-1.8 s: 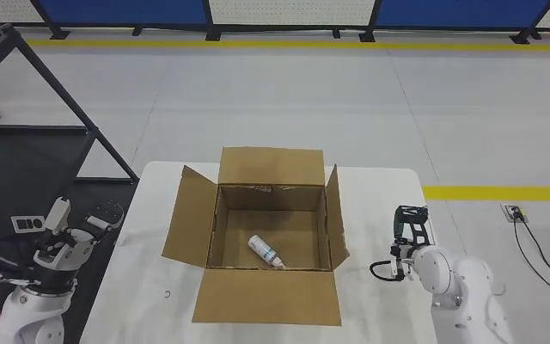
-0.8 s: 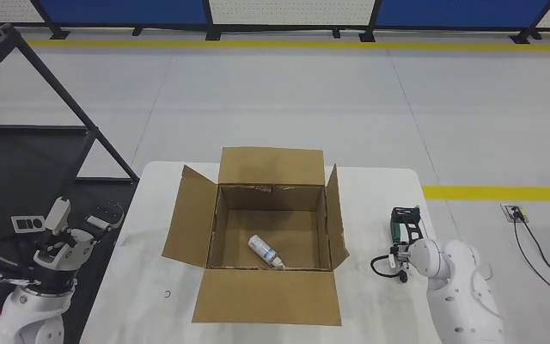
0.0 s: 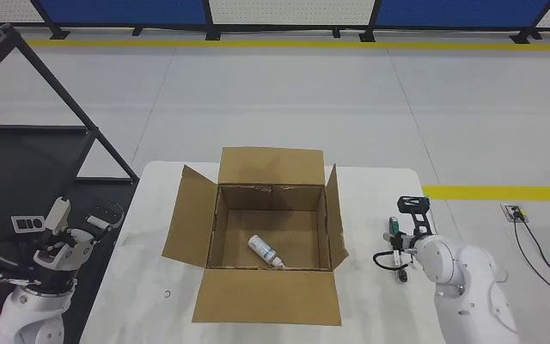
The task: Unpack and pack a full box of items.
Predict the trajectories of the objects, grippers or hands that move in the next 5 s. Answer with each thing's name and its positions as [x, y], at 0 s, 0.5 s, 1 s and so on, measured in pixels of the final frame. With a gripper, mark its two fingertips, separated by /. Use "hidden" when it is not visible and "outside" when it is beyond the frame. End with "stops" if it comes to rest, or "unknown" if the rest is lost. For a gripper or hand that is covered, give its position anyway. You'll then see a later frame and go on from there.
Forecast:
small white bottle: [266, 252] [266, 252] [266, 252] [266, 252] [266, 252] [266, 252] [266, 252] [262, 244] [259, 236] [255, 230] [255, 225]
robot's left gripper: [116, 204]/[60, 201] [118, 206]/[65, 202] [122, 217]/[73, 215] [118, 221]/[68, 218] [114, 219]/[62, 215] [118, 219]/[69, 214] [119, 219]/[72, 212] [119, 218]/[72, 212] [124, 217]/[78, 211] [127, 218]/[83, 211] [128, 220]/[85, 213]
robot's right gripper: [382, 236]/[418, 238] [338, 210]/[400, 197] [261, 227]/[315, 192] [243, 231]/[286, 202] [247, 240]/[288, 211] [249, 251]/[284, 219] [250, 263]/[279, 228] [259, 252]/[267, 243] [255, 236]/[261, 228] [248, 231]/[255, 223] [249, 224]/[258, 217]

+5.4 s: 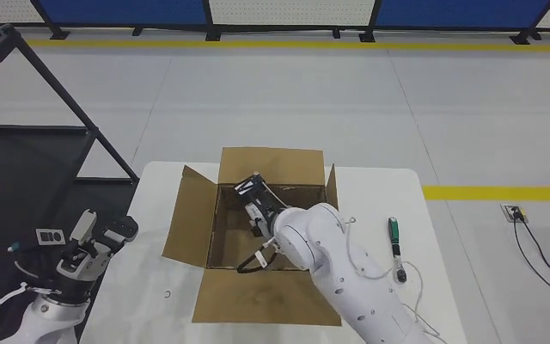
small white bottle: [261, 222] [299, 229] [352, 236] [393, 249] [402, 245] [393, 245] [384, 244] [377, 245] stops
robot's left gripper: [130, 219]/[87, 212] [148, 217]/[111, 210] [154, 216]/[120, 208] [166, 213]/[138, 204] [172, 208]/[149, 197] [176, 201]/[154, 185] [179, 199]/[159, 183] [181, 201]/[162, 186] [181, 204]/[160, 190] [169, 206]/[145, 195] [139, 196]/[106, 184]
robot's right gripper: [254, 221]/[264, 214] [290, 225]/[302, 220] [341, 232]/[354, 232] [383, 244]/[394, 248] [395, 240]/[406, 244] [374, 233]/[384, 234] [370, 238]/[379, 239] [364, 242]/[388, 243] [370, 235]/[400, 242] [359, 236]/[402, 244] [338, 243]/[357, 240]

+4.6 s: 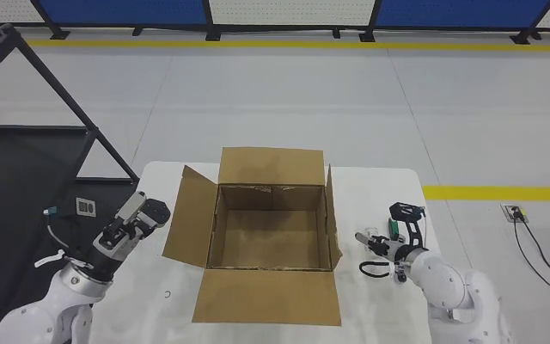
robot's left gripper: [163, 205]/[139, 194] [139, 198]/[107, 186] [138, 202]/[105, 191] [141, 202]/[109, 191] [142, 201]/[110, 189] [144, 200]/[111, 188] [152, 199]/[88, 212] stops
robot's right gripper: [355, 235]/[395, 242] [335, 242]/[347, 240] [331, 242]/[332, 242] [323, 242]/[323, 242] [355, 233]/[355, 233] [360, 242]/[399, 239] [356, 244]/[396, 241] [355, 243]/[395, 239] [352, 244]/[387, 240] [362, 244]/[380, 242] [367, 242]/[379, 241]

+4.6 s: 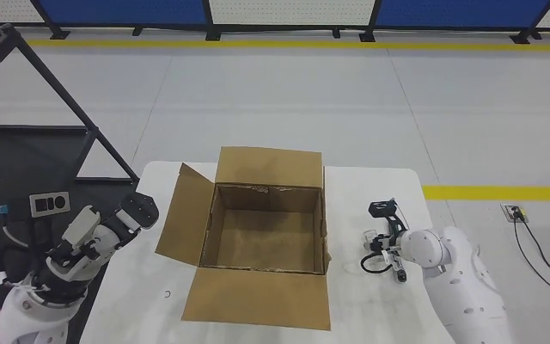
small white bottle: [375, 248] [381, 236] [387, 225] [386, 214] [348, 197] [271, 196] [256, 204] [256, 216] [255, 229] stops
open cardboard box: [265, 233] [265, 233] [265, 233] [265, 233] [265, 233] [265, 233] [265, 233] [270, 235] [275, 238] stops
robot's left gripper: [153, 199]/[89, 213] [153, 199]/[89, 213] [153, 199]/[89, 213] [153, 199]/[89, 213] [117, 189]/[64, 179] [91, 204]/[30, 194] stops
robot's right gripper: [363, 246]/[381, 244] [369, 238]/[380, 237] [381, 212]/[394, 209] [379, 213]/[393, 210] [337, 188]/[351, 179] [250, 195]/[262, 184] [246, 204]/[256, 193] [246, 221]/[255, 210] [250, 229]/[257, 219] [240, 215]/[247, 204] [242, 229]/[249, 216]

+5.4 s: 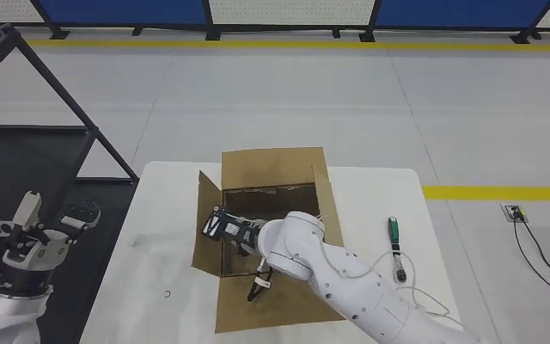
small white bottle: [247, 238] [250, 232] [268, 221] [282, 215] [294, 213] [318, 210] [317, 207] [333, 203] [346, 200] [366, 197] [382, 201]
open cardboard box: [275, 235] [272, 236] [272, 236] [272, 236] [273, 236] [278, 236] [290, 236] [301, 236] [308, 232] stops
robot's left gripper: [91, 204]/[30, 194] [91, 204]/[30, 194] [120, 228]/[89, 227] [131, 269]/[129, 272] [151, 281]/[182, 297] [182, 280]/[217, 302] [194, 269]/[230, 286] [193, 267]/[229, 285] [192, 265]/[228, 282] [190, 259]/[226, 276] [191, 258]/[227, 275]
robot's right gripper: [235, 240]/[242, 226] [243, 234]/[251, 222] [249, 224]/[258, 211] [258, 215]/[268, 204] [270, 210]/[280, 200] [303, 202]/[316, 193] [303, 202]/[315, 192] [317, 196]/[331, 187] [332, 194]/[347, 186] [350, 189]/[366, 182] [372, 191]/[389, 187]

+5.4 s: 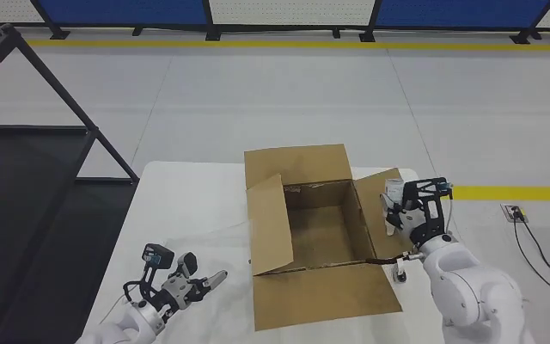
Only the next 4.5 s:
small white bottle: [393, 206] [379, 209] [376, 207] [370, 213] [361, 218] [349, 220] [333, 221] [308, 220] [278, 217] [265, 227]
open cardboard box: [309, 231] [309, 231] [309, 231] [300, 232] [288, 233] [277, 235] [270, 236] stops
robot's left gripper: [191, 256]/[227, 274] [187, 254]/[224, 271] [183, 251]/[220, 268] [183, 250]/[220, 267] [179, 246]/[215, 262] [182, 248]/[218, 271] [195, 252]/[237, 281] [191, 244]/[238, 269] [164, 247]/[209, 261] [124, 253]/[167, 258]
robot's right gripper: [383, 195]/[398, 193] [369, 198]/[382, 196] [366, 196]/[379, 194] [362, 208]/[373, 205] [349, 210]/[360, 206] [329, 219]/[340, 212] [324, 214]/[335, 206] [300, 217]/[309, 206] [268, 216]/[277, 204] [255, 226]/[263, 215]

